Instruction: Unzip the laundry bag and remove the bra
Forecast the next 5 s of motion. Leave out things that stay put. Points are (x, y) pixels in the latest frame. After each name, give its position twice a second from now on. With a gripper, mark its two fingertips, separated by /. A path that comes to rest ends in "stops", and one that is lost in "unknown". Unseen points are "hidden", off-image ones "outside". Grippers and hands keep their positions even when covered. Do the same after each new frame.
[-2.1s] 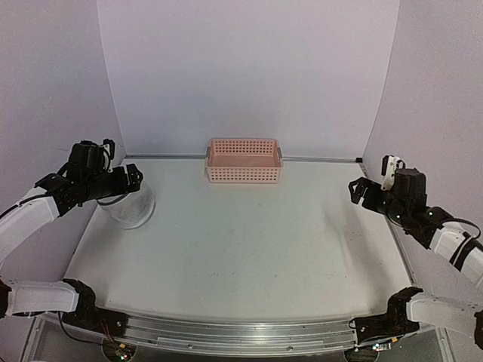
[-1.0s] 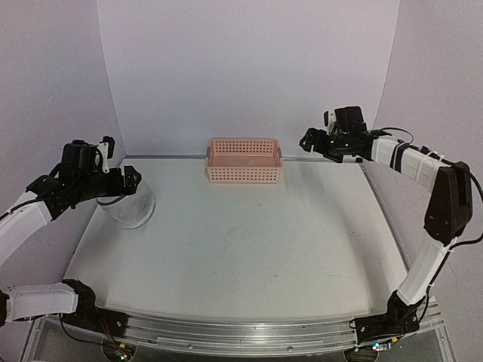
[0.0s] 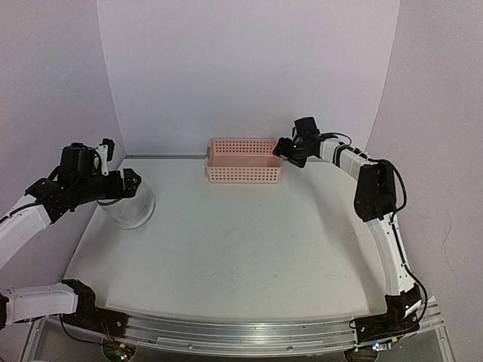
pink perforated basket: (244, 161) (244, 161) (243, 161) (241, 160) (244, 165) (253, 179) (262, 194) (268, 202) stops
robot's left gripper: (112, 182)/(140, 180) (112, 182)/(139, 180) (111, 182)/(139, 180) (111, 182)/(138, 179) (110, 182)/(138, 179) (110, 181)/(138, 179) (110, 181)/(138, 179) (110, 182)/(137, 178) (101, 189)/(128, 177) (99, 213)/(116, 187) (94, 220)/(103, 193)
robot's right gripper: (273, 153)/(289, 161) (275, 158)/(285, 163) (277, 158)/(282, 161) (278, 159)/(278, 159) (282, 164)/(283, 165) (295, 181)/(295, 181) (304, 199)/(305, 199) (313, 210)/(314, 210) (313, 207)/(323, 215) (328, 190)/(341, 200) (333, 193)/(348, 203)

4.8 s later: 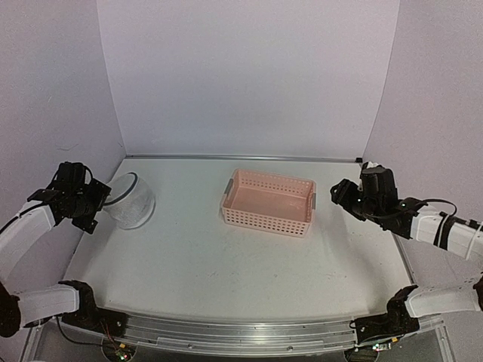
white mesh laundry bag: (128, 201) (128, 201) (129, 202) (140, 205) (166, 214) (191, 235) (209, 256) (218, 265) (226, 257) (231, 230) (224, 204)
robot's left gripper: (95, 221)/(108, 192) (97, 220)/(105, 198) (103, 209)/(105, 204) (111, 204)/(111, 204) (143, 199)/(143, 199) (175, 218)/(175, 217) (194, 239)/(194, 239) (198, 242)/(198, 242) (192, 237)/(203, 237) (186, 223)/(201, 219) (192, 228)/(200, 214)
robot's right gripper: (332, 189)/(347, 200) (334, 195)/(349, 205) (334, 196)/(349, 206) (325, 200)/(341, 207) (288, 200)/(305, 203) (254, 220)/(272, 220) (240, 239)/(256, 237) (231, 254)/(238, 251) (238, 247)/(239, 247) (245, 221)/(246, 221) (239, 197)/(240, 197)

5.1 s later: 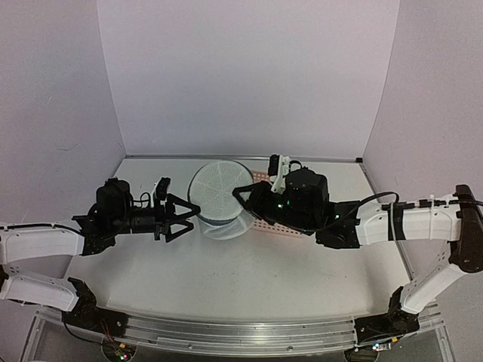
white mesh laundry bag: (222, 199) (214, 204) (214, 206) (223, 215) (225, 233) (225, 237) (232, 225) (241, 209) (231, 205) (220, 202) (213, 203)
robot's left gripper: (193, 225)/(199, 209) (195, 210)/(196, 199) (197, 207)/(197, 206) (206, 216)/(206, 215) (208, 230)/(208, 230) (209, 233)/(209, 233) (208, 227)/(211, 222) (194, 219)/(204, 209) (195, 219)/(202, 205) (194, 215)/(198, 205) (191, 213)/(196, 202)
robot's right gripper: (235, 192)/(235, 193) (223, 198)/(223, 199) (218, 200)/(228, 206) (252, 215)/(273, 217) (254, 227)/(276, 222) (243, 230)/(253, 228) (251, 228)/(252, 228) (259, 206)/(260, 206) (237, 196)/(237, 196) (230, 195)/(231, 196) (230, 200)/(230, 200)

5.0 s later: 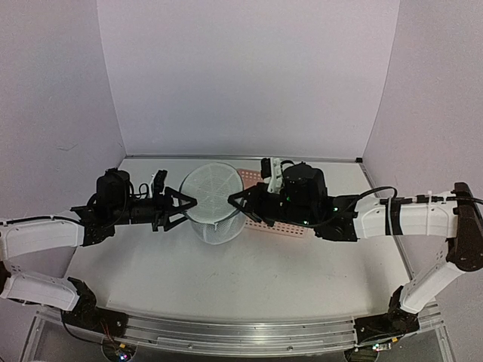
white mesh laundry bag: (213, 203) (209, 208) (202, 213) (190, 219) (183, 219) (181, 217) (181, 218) (182, 218) (189, 220) (200, 217) (214, 220)
robot's left gripper: (191, 213)/(196, 202) (194, 207)/(194, 207) (189, 208)/(189, 207) (178, 213)/(178, 212) (171, 214)/(171, 213) (171, 214)/(171, 213) (170, 214)/(170, 213) (170, 214)/(170, 213) (173, 218)/(174, 217) (187, 211)/(187, 210) (198, 218)/(198, 217)
robot's right gripper: (230, 200)/(230, 201) (227, 205)/(228, 205) (224, 211)/(237, 215) (225, 232)/(244, 226) (206, 223)/(221, 216) (194, 228)/(207, 223) (193, 226)/(200, 223) (197, 225)/(197, 225) (209, 237)/(209, 237) (229, 233)/(229, 233) (251, 227)/(251, 227)

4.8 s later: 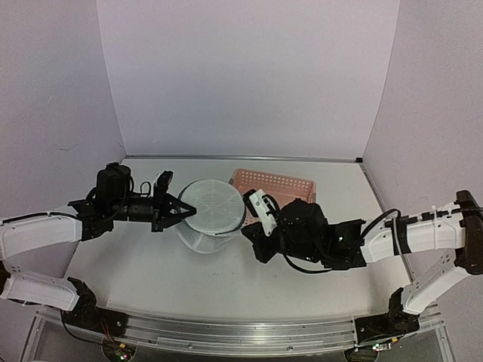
white mesh laundry bag: (211, 216) (220, 229) (231, 240) (239, 250) (235, 253) (219, 247) (204, 233) (196, 227) (194, 225) (199, 228) (210, 236)
robot's left gripper: (195, 212)/(195, 211) (203, 227)/(203, 227) (214, 231)/(214, 231) (215, 235)/(220, 232) (195, 221)/(210, 215) (181, 231)/(193, 221) (176, 254)/(185, 235) (179, 248)/(186, 226) (184, 239)/(187, 227) (187, 231)/(188, 230) (197, 234)/(198, 233)
robot's right gripper: (243, 230)/(243, 230) (261, 231)/(261, 231) (269, 243)/(269, 243) (275, 256)/(276, 256) (268, 260)/(268, 260) (245, 250)/(245, 250) (228, 244)/(228, 244) (209, 228)/(209, 228) (206, 231)/(206, 231) (214, 242)/(214, 242) (234, 252)/(234, 252)

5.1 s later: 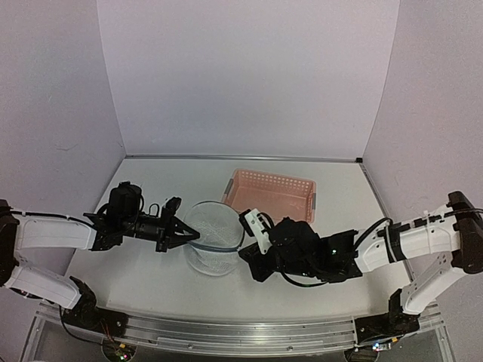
white mesh laundry bag: (214, 238) (217, 236) (217, 238) (217, 240) (217, 243) (213, 240) (209, 235) (209, 234) (212, 233) (218, 237) (223, 245)
robot's left gripper: (198, 235)/(198, 235) (199, 235)/(199, 234) (203, 235)/(203, 235) (203, 220)/(208, 216) (179, 214)/(194, 207) (175, 242)/(189, 229) (188, 255)/(198, 234) (197, 257)/(205, 235) (201, 250)/(205, 236) (203, 242)/(203, 241) (201, 243)/(201, 243)
robot's right gripper: (241, 253)/(241, 253) (255, 241)/(255, 241) (256, 239)/(256, 239) (255, 256)/(255, 256) (243, 253)/(243, 253) (236, 249)/(236, 249) (230, 246)/(230, 246) (232, 243)/(233, 243) (231, 246)/(231, 246) (237, 253)/(238, 253) (248, 257)/(248, 257)

